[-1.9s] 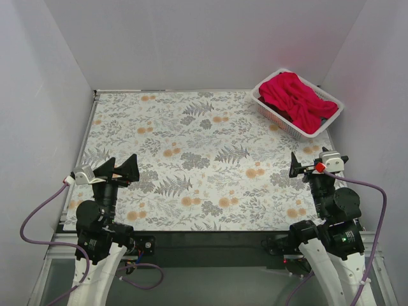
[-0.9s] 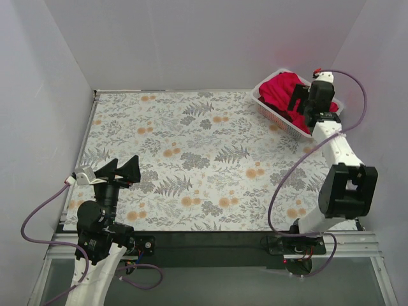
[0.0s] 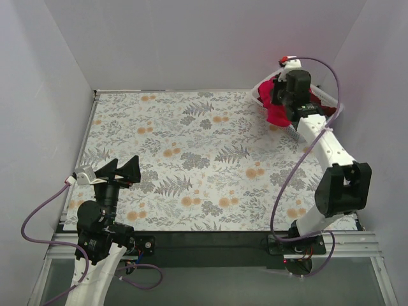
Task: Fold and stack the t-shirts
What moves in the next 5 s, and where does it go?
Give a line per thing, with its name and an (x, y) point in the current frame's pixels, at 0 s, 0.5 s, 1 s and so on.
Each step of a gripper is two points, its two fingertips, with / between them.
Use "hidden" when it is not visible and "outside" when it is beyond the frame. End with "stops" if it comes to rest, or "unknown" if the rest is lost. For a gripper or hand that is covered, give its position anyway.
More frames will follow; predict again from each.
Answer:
bright red t-shirt: (283, 102) (217, 149) (210, 160) (207, 164) (202, 160) (187, 150) (186, 148) (187, 148) (187, 148) (183, 148) (174, 134)
robot's left gripper: (116, 158)/(136, 154) (121, 157)/(141, 155) (159, 164)/(176, 162) (186, 195)/(206, 190) (176, 184)/(178, 184) (145, 137)/(162, 131) (152, 172)/(167, 162) (160, 172)/(166, 168) (156, 164)/(157, 163) (126, 134)/(127, 133) (90, 93)/(92, 92)
robot's right gripper: (274, 92)/(274, 92) (192, 164)/(198, 157) (223, 163)/(234, 157) (229, 161)/(239, 158) (230, 170)/(240, 167) (231, 167)/(241, 164) (233, 166)/(244, 162) (232, 152)/(242, 147) (234, 151)/(243, 146) (247, 136)/(247, 136) (269, 114)/(269, 114)

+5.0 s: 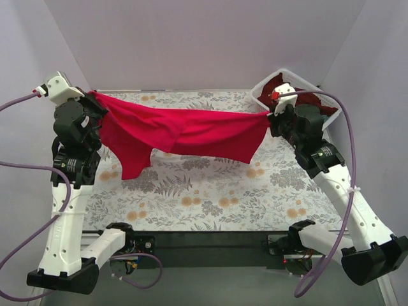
bright red t-shirt: (173, 133) (177, 153) (177, 156) (177, 156) (177, 156) (177, 156) (177, 156) (178, 156) (181, 158) stops
robot's left gripper: (91, 94)/(93, 93) (128, 137)/(133, 135) (154, 152)/(167, 142) (168, 166)/(176, 156) (171, 165)/(178, 156) (173, 160)/(178, 154) (174, 159)/(179, 153) (173, 155)/(173, 154) (128, 134)/(129, 133) (123, 136)/(124, 135) (124, 138)/(125, 137)
robot's right gripper: (268, 116)/(268, 116) (254, 154)/(257, 153) (249, 152)/(262, 149) (248, 161)/(260, 157) (247, 159)/(259, 156) (248, 159)/(260, 155) (248, 159)/(260, 155) (249, 158)/(262, 154) (248, 152)/(262, 148) (240, 162)/(253, 158) (254, 170)/(272, 170)

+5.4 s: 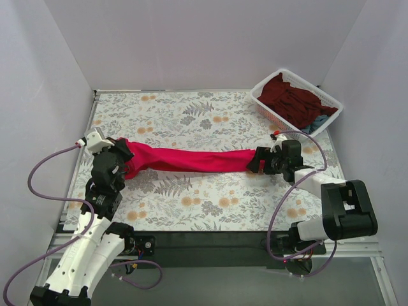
robot's left gripper: (122, 139)/(123, 138) (117, 134)/(118, 134) (126, 130)/(127, 130) (127, 132)/(128, 132) (126, 133)/(127, 133) (108, 130)/(109, 129) (113, 129)/(114, 129) (124, 137)/(125, 136) (123, 136)/(124, 135) (121, 135)/(122, 135) (118, 136)/(119, 135)
robot's right gripper: (247, 166)/(262, 166) (245, 155)/(255, 157) (249, 129)/(259, 133) (252, 165)/(263, 167) (247, 161)/(253, 162) (256, 164)/(256, 164) (260, 170)/(261, 170) (257, 141)/(266, 143) (260, 168)/(267, 169) (252, 155)/(256, 155) (251, 147)/(259, 147)

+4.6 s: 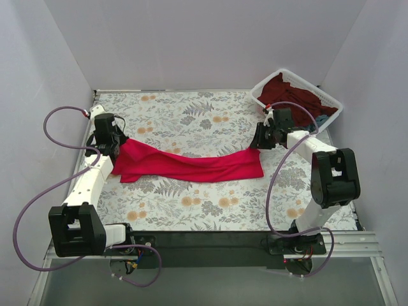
bright red t-shirt: (181, 165) (181, 165) (181, 165) (181, 165) (181, 165) (181, 165) (181, 164) (176, 154) (153, 128) (121, 160) (167, 172)
robot's left gripper: (119, 136)/(120, 135) (119, 136)/(120, 135) (118, 136)/(119, 135) (118, 136)/(118, 135) (117, 136)/(118, 135) (116, 136)/(117, 135) (116, 136)/(117, 135) (109, 111)/(110, 110) (42, 73)/(44, 72) outside (92, 78)/(93, 77)
robot's right gripper: (250, 146)/(254, 147) (252, 148)/(262, 147) (248, 169)/(258, 164) (251, 165)/(261, 159) (250, 165)/(257, 157) (250, 160)/(255, 154) (253, 158)/(253, 158) (251, 129)/(251, 129) (272, 108)/(272, 108) (287, 106)/(287, 106) (259, 109)/(259, 109)

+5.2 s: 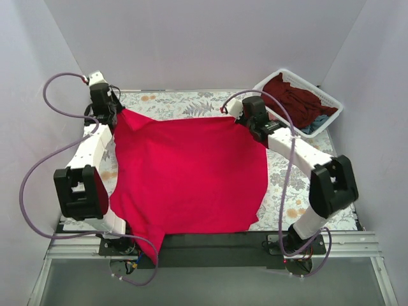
bright red t-shirt: (186, 177) (185, 165) (186, 162) (187, 168) (187, 173) (188, 176) (188, 176) (188, 176) (187, 175) (182, 169) (180, 166)
robot's left gripper: (114, 103)/(115, 102) (128, 111)/(129, 111) (125, 95)/(126, 94) (124, 108)/(125, 107) (124, 135)/(125, 134) (129, 157)/(130, 156) (124, 165)/(130, 154) (121, 146)/(131, 135) (128, 141)/(134, 136) (125, 134)/(130, 130) (121, 130)/(134, 122)
robot's right gripper: (256, 115)/(256, 115) (252, 116)/(252, 116) (257, 109)/(257, 109) (261, 110)/(261, 110) (263, 130)/(263, 130) (263, 135)/(263, 135) (259, 144)/(265, 138) (255, 134)/(264, 131) (252, 130)/(256, 130) (252, 127)/(256, 127) (245, 121)/(253, 121)

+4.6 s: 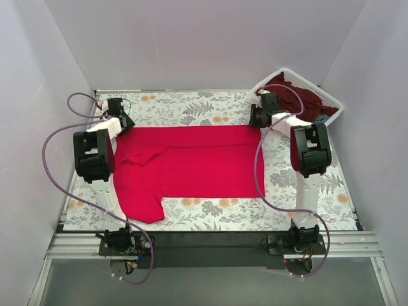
robot's left gripper: (124, 132)/(129, 127) (127, 130)/(142, 123) (140, 148)/(155, 151) (141, 149)/(155, 152) (137, 152)/(151, 155) (130, 139)/(144, 142) (127, 131)/(143, 129) (132, 142)/(139, 137) (135, 146)/(141, 141) (136, 148)/(142, 142) (140, 147)/(140, 146)
robot's right gripper: (250, 124)/(254, 125) (242, 121)/(252, 121) (233, 154)/(247, 149) (234, 156)/(249, 151) (234, 157)/(248, 151) (233, 158)/(248, 151) (233, 158)/(247, 152) (232, 161)/(245, 154) (231, 161)/(245, 155) stops

